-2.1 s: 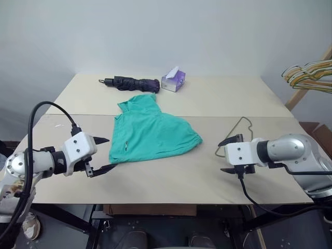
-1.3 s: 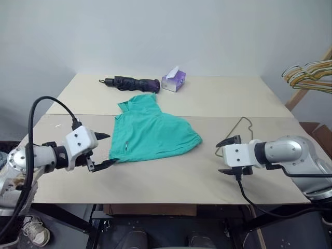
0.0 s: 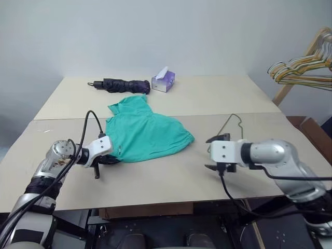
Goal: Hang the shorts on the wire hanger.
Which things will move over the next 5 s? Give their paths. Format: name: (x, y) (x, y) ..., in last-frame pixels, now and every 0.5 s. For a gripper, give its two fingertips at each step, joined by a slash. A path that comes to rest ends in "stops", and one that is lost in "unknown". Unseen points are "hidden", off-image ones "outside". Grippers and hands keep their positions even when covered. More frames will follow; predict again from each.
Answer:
turquoise shorts: (143, 133) (141, 133) (139, 133) (141, 136) (149, 126) (166, 47) (155, 128) (147, 152) (146, 155) (144, 158) (142, 159)
left gripper: (119, 158)/(121, 161) (111, 161)/(113, 162) (109, 158)/(110, 160) (104, 162)/(104, 163) (94, 165)/(95, 168) outside (103, 148)/(104, 150) (92, 199)/(93, 201) (105, 171)/(106, 184) (122, 136)/(125, 162) (135, 130)/(140, 155)
right gripper: (205, 142)/(204, 165) (194, 131)/(194, 149) (184, 136)/(186, 142) (188, 148)/(189, 150) (197, 135)/(197, 137) (215, 38)/(215, 40) (195, 147)/(196, 149) (191, 167)/(191, 169) (196, 152)/(194, 162) (204, 131)/(198, 152) (213, 126)/(202, 143)

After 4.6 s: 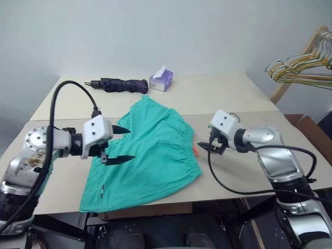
olive green wire hanger: (230, 136) (229, 137) (228, 138) (228, 139) (225, 139) (222, 125) (204, 101) (177, 88) (173, 93) (173, 94) (163, 84)
left gripper: (131, 132)/(135, 157) (136, 130)/(142, 154) (141, 128)/(148, 152) (147, 126)/(154, 150) (150, 127)/(158, 152) (158, 113)/(162, 129) (168, 93)/(167, 100) (167, 85)/(166, 90) (162, 89)/(162, 91) (162, 91)/(162, 93) (145, 82)/(145, 84)
right gripper: (209, 126)/(197, 144) (214, 126)/(204, 143) (220, 126)/(210, 143) (224, 131)/(214, 144) (220, 144)/(215, 149) (219, 136)/(218, 139) (207, 121)/(206, 123) (187, 116)/(186, 118) (185, 120)/(183, 122) (188, 115)/(179, 128) (189, 127)/(183, 142)

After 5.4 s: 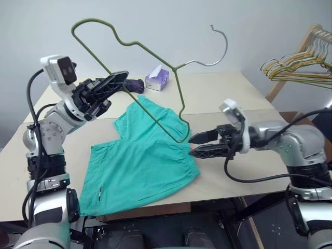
olive green wire hanger: (153, 74) (164, 78) (165, 77) (172, 76) (199, 92) (228, 151) (228, 161) (217, 154) (209, 143) (197, 137) (181, 137)
left gripper: (128, 72)/(128, 74) (140, 76)/(140, 78) (145, 81)/(145, 84) (151, 97)/(153, 104) (142, 126)/(150, 140) (142, 138)/(151, 155) (144, 142)/(153, 161) (143, 145)/(151, 163) (144, 144)/(153, 162) (142, 139)/(150, 158) (135, 128)/(139, 148)
right gripper: (188, 141)/(188, 153) (181, 136)/(179, 149) (181, 139)/(180, 143) (182, 138)/(182, 140) (202, 145)/(202, 147) (235, 188)/(234, 190) (238, 198)/(238, 200) (233, 195)/(233, 197) (227, 180)/(227, 182) (215, 168)/(216, 170) (204, 160)/(204, 162)

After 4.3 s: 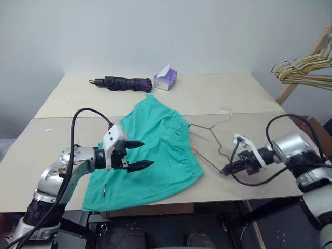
turquoise shorts: (146, 158) (143, 158) (139, 159) (133, 160) (131, 161) (130, 161) (129, 160) (129, 158) (128, 156) (128, 154) (141, 150)
olive green wire hanger: (204, 137) (188, 137) (171, 138) (156, 138) (154, 139) (153, 139) (152, 135) (153, 123) (153, 112) (154, 102) (152, 102)
left gripper: (145, 144)/(154, 162) (138, 132)/(143, 152) (130, 121)/(133, 143) (130, 112)/(129, 134) (133, 128)/(129, 145) (127, 130)/(130, 138) (128, 130)/(130, 135) (127, 120)/(129, 126) (127, 111)/(129, 116) (126, 103)/(129, 109) (123, 104)/(126, 110)
right gripper: (220, 171)/(220, 173) (209, 163)/(209, 165) (197, 155)/(198, 157) (186, 149)/(186, 151) (186, 150)/(186, 153) (185, 151)/(185, 154) (185, 137)/(182, 150) (179, 140)/(176, 150) (173, 143)/(170, 149) (168, 144)/(167, 147) (184, 132)/(183, 133)

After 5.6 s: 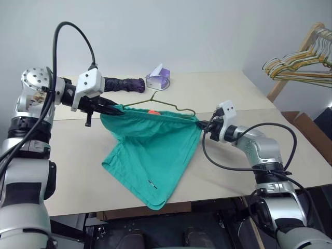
turquoise shorts: (151, 148) (155, 143) (161, 137) (161, 138) (162, 139) (162, 141) (163, 143) (163, 145) (169, 143) (214, 129) (269, 127)
olive green wire hanger: (149, 105) (148, 106) (148, 105) (148, 103) (151, 106) (152, 108) (154, 110) (156, 113) (174, 108) (257, 96) (309, 94)
left gripper: (121, 107)/(125, 114) (120, 107)/(122, 113) (120, 106)/(122, 112) (120, 104)/(123, 109) (122, 106)/(126, 112) (124, 106)/(127, 113) (126, 105)/(129, 114) (128, 103)/(129, 116) (116, 76)/(123, 101) (141, 81)/(148, 103) (148, 79)/(157, 102)
right gripper: (196, 122)/(196, 124) (193, 111)/(192, 112) (188, 97)/(187, 99) (187, 103)/(187, 107) (185, 96)/(183, 112) (186, 105)/(184, 116) (187, 115)/(185, 122) (187, 126)/(185, 128) (200, 127)/(199, 129) (251, 121)/(251, 123) (306, 109)/(305, 111)

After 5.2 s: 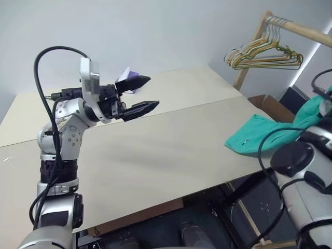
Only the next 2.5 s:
turquoise shorts: (290, 126) (288, 125) (290, 132) (292, 139) (292, 142) (293, 146)
left gripper: (151, 78)/(160, 102) (146, 63)/(156, 90) (148, 68)/(157, 93) (149, 71)/(159, 95) (141, 77)/(153, 98) (133, 83)/(146, 101)
right gripper: (328, 104)/(327, 106) outside outside outside outside (297, 49)/(289, 70)

